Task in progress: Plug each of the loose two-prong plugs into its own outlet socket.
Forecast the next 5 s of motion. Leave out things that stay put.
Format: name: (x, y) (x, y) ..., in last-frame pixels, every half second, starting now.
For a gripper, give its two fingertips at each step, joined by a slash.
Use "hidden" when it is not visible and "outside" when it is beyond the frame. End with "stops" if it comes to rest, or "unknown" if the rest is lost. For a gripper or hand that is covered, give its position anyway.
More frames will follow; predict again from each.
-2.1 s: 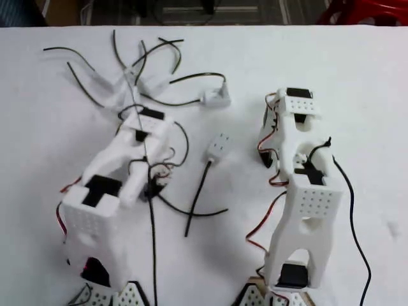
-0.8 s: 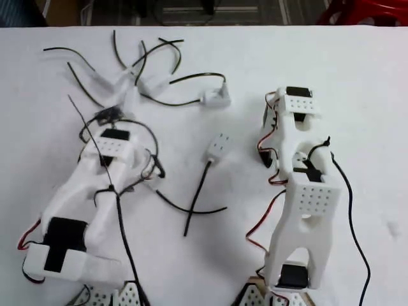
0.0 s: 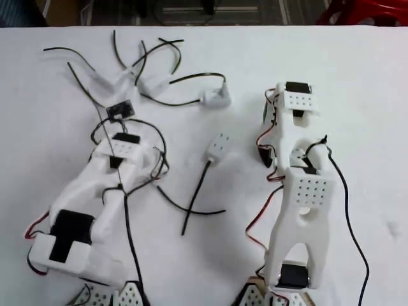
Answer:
white two-prong plug with black cord: (149, 175) (151, 172) (151, 167) (148, 144) (145, 121) (140, 114) (134, 118) (131, 118) (141, 124) hidden hidden
left gripper: (138, 177)/(159, 170) (141, 174)/(164, 170) (144, 168)/(159, 168) (142, 140)/(158, 138) (141, 113)/(156, 108) (135, 111)/(151, 106) (128, 117)/(145, 113) (123, 117)/(141, 112) (133, 125)/(151, 121) (133, 134)/(150, 130) (138, 132)/(155, 130)
right gripper: (268, 168)/(276, 166) (268, 168)/(276, 166) (268, 168)/(276, 166) (268, 168)/(276, 166) (268, 168)/(276, 166) (265, 158)/(273, 157) (253, 138)/(262, 137) (214, 118)/(223, 114) (157, 145)/(166, 137) (138, 154)/(149, 145) (143, 138)/(153, 131)

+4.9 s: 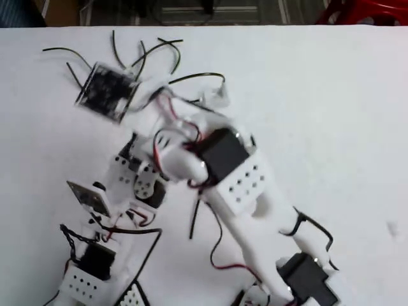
white two-prong plug with black cord: hidden (159, 135) (164, 126) (163, 124) (170, 128) (186, 131) (201, 132) (213, 131) (224, 131) stops
left gripper: (135, 133)/(152, 131) (149, 128)/(165, 130) (158, 123)/(171, 125) (154, 124)/(167, 125) (161, 128)/(173, 129) (178, 131)/(191, 134) (193, 132)/(205, 137) (203, 131)/(214, 138) (213, 129)/(223, 138) stops
right gripper: (138, 142)/(149, 134) (160, 126)/(168, 120) (183, 113)/(191, 108) (235, 113)/(243, 110) (291, 137)/(299, 136) (298, 170)/(306, 171) (303, 191)/(310, 193) stops

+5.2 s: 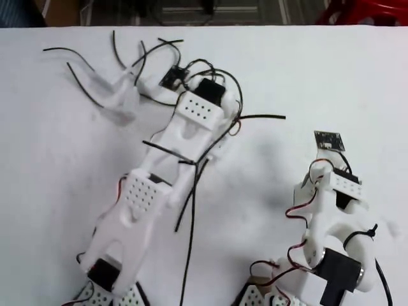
white two-prong plug with black cord: (221, 130) (211, 140) (202, 149) (188, 156) (171, 160) (162, 161) (153, 140) (134, 111) (144, 106) (170, 99) (170, 99)
white outlet socket with black cord: (217, 146) (205, 151) (192, 155) hidden hidden hidden hidden (129, 118) hidden (156, 97) (156, 97)
left gripper: (210, 129)/(220, 138) (201, 134)/(217, 139) (192, 138)/(214, 140) (181, 145)/(204, 150) (167, 153)/(189, 166) (158, 155)/(181, 170) (145, 133)/(168, 144) (124, 106)/(141, 117) (115, 98)/(135, 106) (102, 88)/(128, 91) (73, 104)/(113, 102)

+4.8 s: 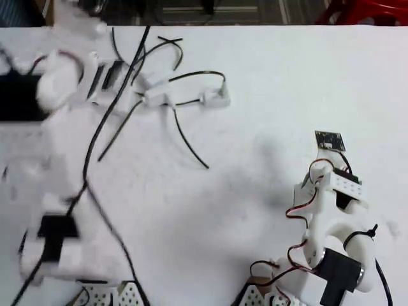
left gripper: (87, 86)/(117, 89) (70, 137)/(113, 136) (87, 173)/(116, 176) (109, 183)/(118, 185) (115, 200)/(124, 202) (117, 205)/(126, 207) stops
right gripper: (303, 191)/(310, 193) (303, 186)/(311, 187) (290, 183)/(298, 183) (267, 199)/(275, 197) (266, 212)/(274, 210) stops

